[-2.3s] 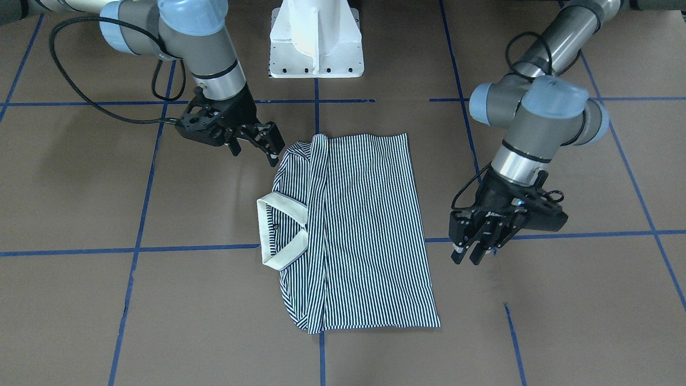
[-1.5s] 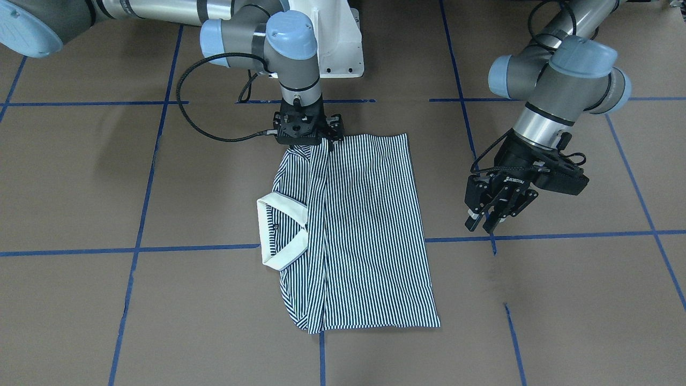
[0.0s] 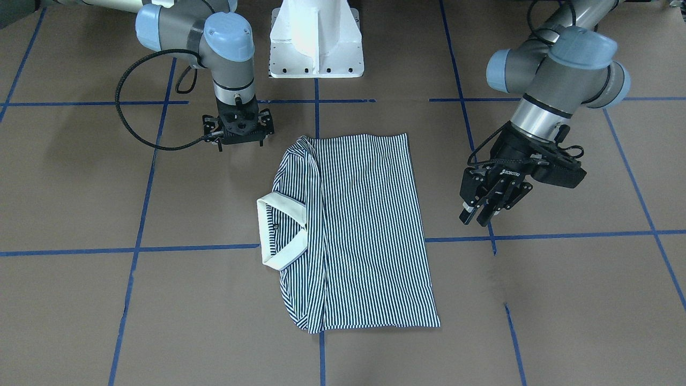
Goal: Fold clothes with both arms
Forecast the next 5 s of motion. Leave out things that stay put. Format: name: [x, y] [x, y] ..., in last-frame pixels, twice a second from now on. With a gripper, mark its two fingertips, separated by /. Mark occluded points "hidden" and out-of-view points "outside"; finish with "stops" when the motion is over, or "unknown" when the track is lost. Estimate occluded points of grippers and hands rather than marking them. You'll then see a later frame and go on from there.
robot's right gripper: [261, 145]/[224, 150] [292, 147]/[255, 152] [314, 141]/[283, 146] [319, 142]/[292, 147] [307, 146]/[303, 146] [297, 146]/[296, 146] [282, 143]/[282, 143] [285, 148]/[262, 151] [298, 168]/[261, 171] [306, 182]/[268, 185] [302, 188]/[265, 191]

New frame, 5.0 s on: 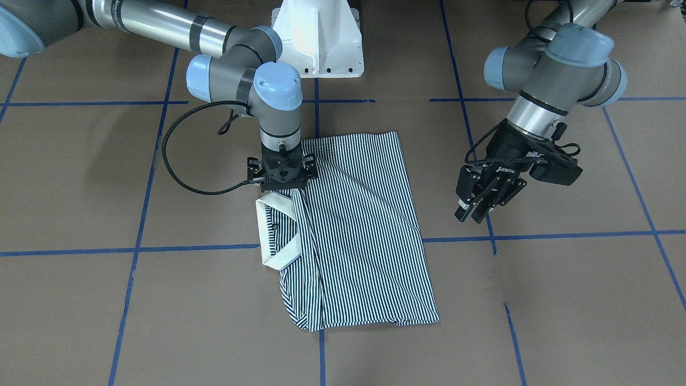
robot's right gripper: [302, 187]/[265, 190] [270, 200]/[231, 205] [280, 211]/[240, 216] [308, 231]/[268, 234] [316, 227]/[277, 230] [305, 232]/[266, 236] [260, 250]/[219, 257] [274, 251]/[231, 256] [291, 209]/[252, 206] [296, 175]/[268, 164] [301, 167]/[276, 153]

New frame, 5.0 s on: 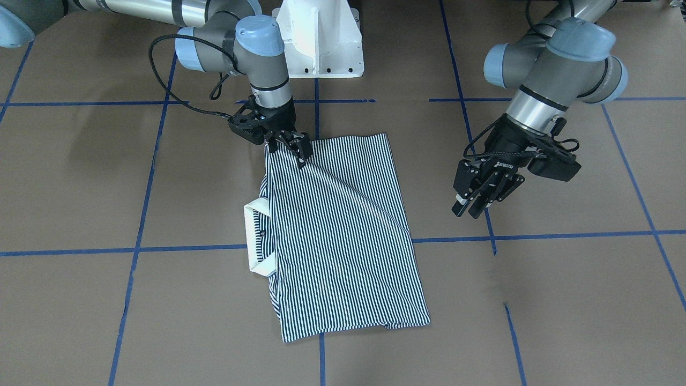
striped shirt with white collar: [341, 237] [341, 237] [341, 237] [341, 237] [341, 237] [340, 235] [334, 226] [332, 222] [331, 221] stops
robot's left gripper: [471, 217]/[455, 215] [471, 215]/[455, 213] [471, 215]/[455, 213] [471, 215]/[455, 213] [472, 215]/[456, 213] [472, 213]/[456, 211] [433, 166]/[420, 164] [402, 143]/[387, 144] [391, 134]/[375, 135] [389, 133]/[375, 135] [382, 133]/[379, 133]
robot's right gripper: [301, 167]/[276, 153] [298, 169]/[272, 154] [294, 172]/[275, 160] [295, 171]/[276, 160] [291, 168]/[282, 162] [289, 162]/[287, 161] [289, 148]/[287, 147] [288, 140]/[286, 139] stops

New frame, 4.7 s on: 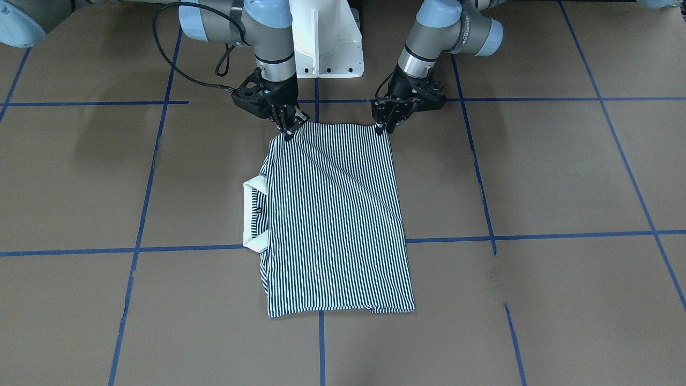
striped shirt with white collar: [331, 221] [328, 215] [326, 215] [324, 220] [322, 225] [322, 229] [323, 233] stops
robot's left gripper: [388, 133]/[376, 135] [379, 131]/[379, 131] [367, 103]/[367, 103] [372, 112]/[372, 112] [385, 166]/[385, 166] [391, 232]/[390, 232] [426, 285]/[415, 288] [398, 249]/[385, 252] [353, 228]/[353, 228] [336, 251]/[336, 251] [364, 296]/[364, 296]
robot's right gripper: [289, 139]/[287, 138] [288, 139]/[286, 138] [276, 117]/[274, 116] [273, 137]/[271, 135] [290, 194]/[288, 192] [292, 258]/[289, 255] [293, 306]/[272, 287] [293, 300]/[262, 273] [286, 293]/[255, 268] [278, 289]/[247, 265] [271, 280]/[241, 257]

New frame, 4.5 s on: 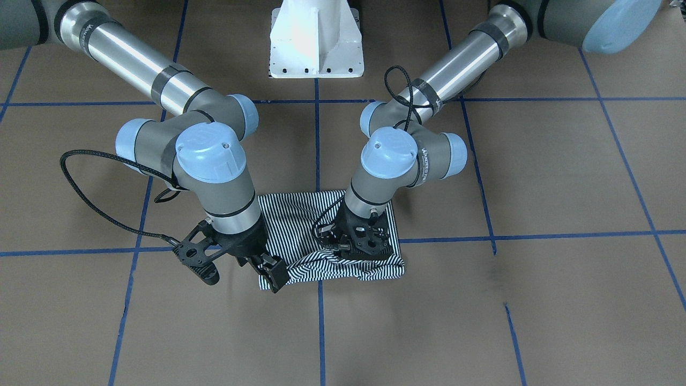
robot's left gripper: [337, 254]/[337, 254] [365, 296]/[364, 296] [378, 282]/[378, 282] [356, 252]/[356, 252] [362, 247]/[361, 247] [373, 257]/[373, 257] [393, 286]/[393, 286] [437, 313]/[437, 313] [450, 308]/[450, 308] [457, 300]/[457, 300] [470, 286]/[469, 286]
robot's right gripper: [278, 289]/[247, 265] [272, 280]/[241, 257] [284, 269]/[253, 248] [287, 266]/[256, 246] [289, 264]/[259, 244] [294, 259]/[263, 239] [294, 257]/[263, 237] [305, 252]/[275, 234] [310, 245]/[302, 241] [318, 262]/[318, 262] [292, 309]/[292, 309]

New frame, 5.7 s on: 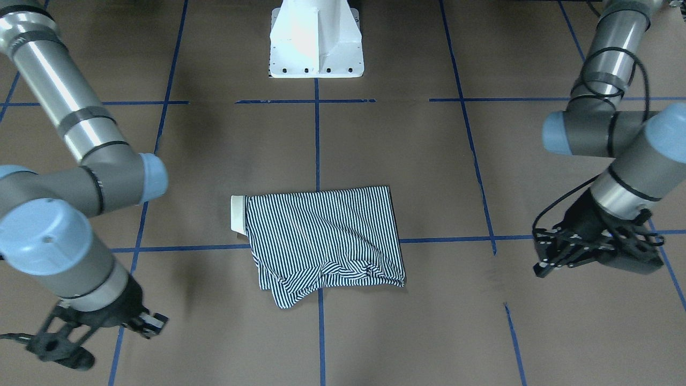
robot's left gripper: [537, 275]/[537, 274] outside outside outside outside outside outside outside outside outside outside
robot's right gripper: [150, 335]/[150, 335] outside outside outside outside outside outside outside outside outside outside

